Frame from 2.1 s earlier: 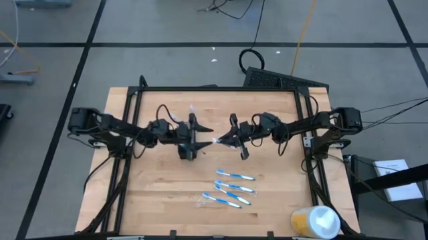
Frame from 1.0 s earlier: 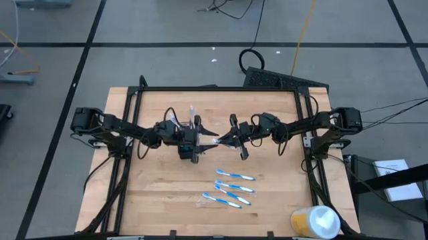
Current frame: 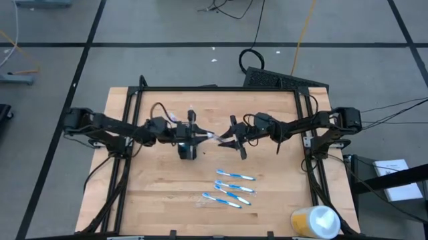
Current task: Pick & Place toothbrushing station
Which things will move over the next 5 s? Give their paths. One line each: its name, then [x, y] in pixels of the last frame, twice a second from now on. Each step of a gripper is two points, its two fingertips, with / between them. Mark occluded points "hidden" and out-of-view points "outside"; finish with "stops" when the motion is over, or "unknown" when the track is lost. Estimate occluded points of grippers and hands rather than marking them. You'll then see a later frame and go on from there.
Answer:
purple and white toothbrush: [218, 139] [197, 125] [186, 122] [181, 120] [184, 123] [186, 125] [186, 127] stops
robot's left gripper: [214, 135]/[214, 136] [195, 118]/[195, 118] [180, 110]/[180, 111] [178, 109]/[179, 110] [184, 114]/[185, 114] [189, 119]/[189, 119] [189, 118]/[191, 121] [187, 116]/[191, 121] [186, 113]/[193, 120] [183, 112]/[189, 120] [168, 113]/[173, 122]
robot's right gripper: [218, 144]/[217, 139] [219, 141]/[218, 131] [223, 140]/[222, 130] [231, 139]/[230, 129] [231, 139]/[230, 129] [231, 138]/[229, 128] [231, 139]/[229, 128] [231, 138]/[229, 128] [231, 139]/[229, 128] [232, 140]/[230, 130] [232, 147]/[231, 138]

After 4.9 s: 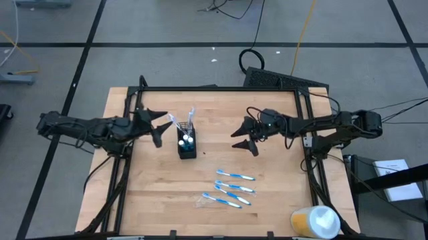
blue and white toothbrush: [235, 175] [235, 175] [235, 175] [235, 175] [235, 175] [233, 163] [221, 145] [223, 138] stops
robot's left gripper: [168, 112]/[173, 121] [170, 117]/[175, 125] [169, 111]/[175, 119] [170, 113]/[176, 120] [171, 113]/[177, 121] [172, 114]/[178, 122] [175, 117]/[180, 125] [198, 123]/[200, 132] [217, 125]/[219, 137] stops
robot's right gripper: [232, 145]/[231, 136] [231, 160]/[231, 148] [242, 179]/[242, 168] [243, 180]/[244, 172] [247, 173]/[247, 172] [242, 164]/[242, 163] [226, 146]/[226, 146] [224, 137]/[225, 136] stops

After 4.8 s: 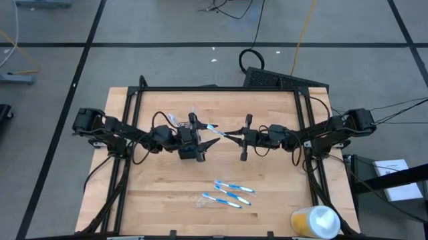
blue and white toothbrush: [223, 135] [223, 135] [223, 133] [200, 135] [185, 138] [180, 140] [180, 141] [181, 142] [182, 143] stops
robot's left gripper: [218, 126]/[220, 138] [219, 130]/[219, 134] [218, 129]/[219, 130] [199, 128]/[199, 129] [180, 134]/[180, 134] [178, 135]/[178, 136] [179, 133]/[180, 133] [180, 137]/[181, 137] [180, 138]/[181, 138] [181, 139]/[182, 140] [183, 139]/[185, 142]

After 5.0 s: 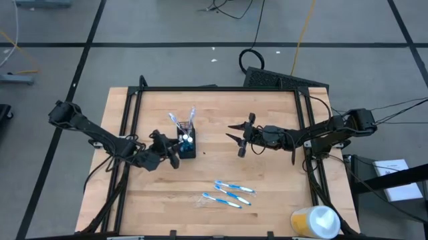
robot's left gripper: [183, 139]/[185, 142] [181, 138]/[186, 146] [185, 140]/[188, 148] [203, 144]/[206, 152] [196, 139]/[200, 144] [186, 135]/[188, 138] [176, 135]/[177, 136] [160, 133]/[161, 134] [163, 151]/[166, 161] [168, 174]/[163, 188] [177, 167]/[173, 181]
robot's right gripper: [226, 133]/[228, 127] [226, 138]/[228, 131] [226, 138]/[228, 131] [226, 138]/[228, 131] [226, 138]/[228, 131] [226, 138]/[228, 131] [226, 138]/[228, 131] [227, 151]/[229, 143] [229, 183]/[229, 173] [229, 190]/[230, 181] [235, 186]/[236, 179]

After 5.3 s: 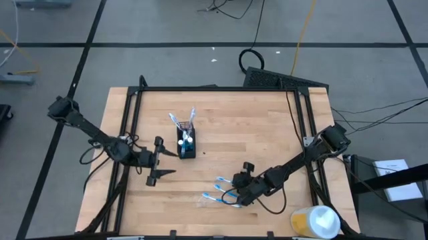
blue and white toothbrush: [236, 183] [235, 165] [233, 149] [231, 135] [231, 134] [232, 133] [231, 135] stops
robot's left gripper: [179, 157]/[177, 172] [180, 140]/[181, 154] [185, 125]/[186, 138] [186, 117]/[187, 129] [189, 119]/[191, 129] [211, 127]/[212, 140] [222, 125]/[223, 138] [229, 126]/[230, 139] [231, 127]/[232, 140] [231, 132]/[231, 146] [231, 134]/[231, 144]
robot's right gripper: [239, 183]/[240, 179] [237, 174]/[237, 172] [227, 138]/[227, 138] [228, 126]/[228, 126] [229, 132]/[229, 132] [230, 130]/[230, 130] [230, 133]/[230, 133] stops

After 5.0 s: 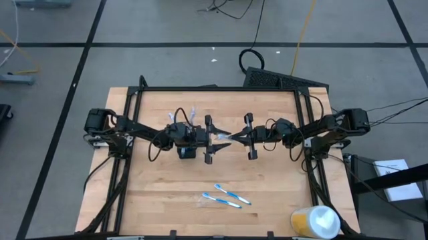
blue and white toothbrush: [231, 138] [231, 139] [231, 139] [227, 138] [200, 138] [181, 142] [177, 143] [179, 144] [181, 145] stops
robot's left gripper: [231, 134]/[231, 144] [231, 136]/[231, 141] [231, 136]/[231, 140] [228, 133]/[228, 134] [204, 129]/[204, 129] [182, 134]/[182, 135] [176, 133]/[177, 133] [182, 137]/[182, 137] [183, 140]/[184, 141] stops
robot's right gripper: [230, 136]/[230, 136] [230, 136]/[230, 136] [230, 136]/[230, 136] [229, 136]/[229, 135] [233, 135]/[233, 126] stops

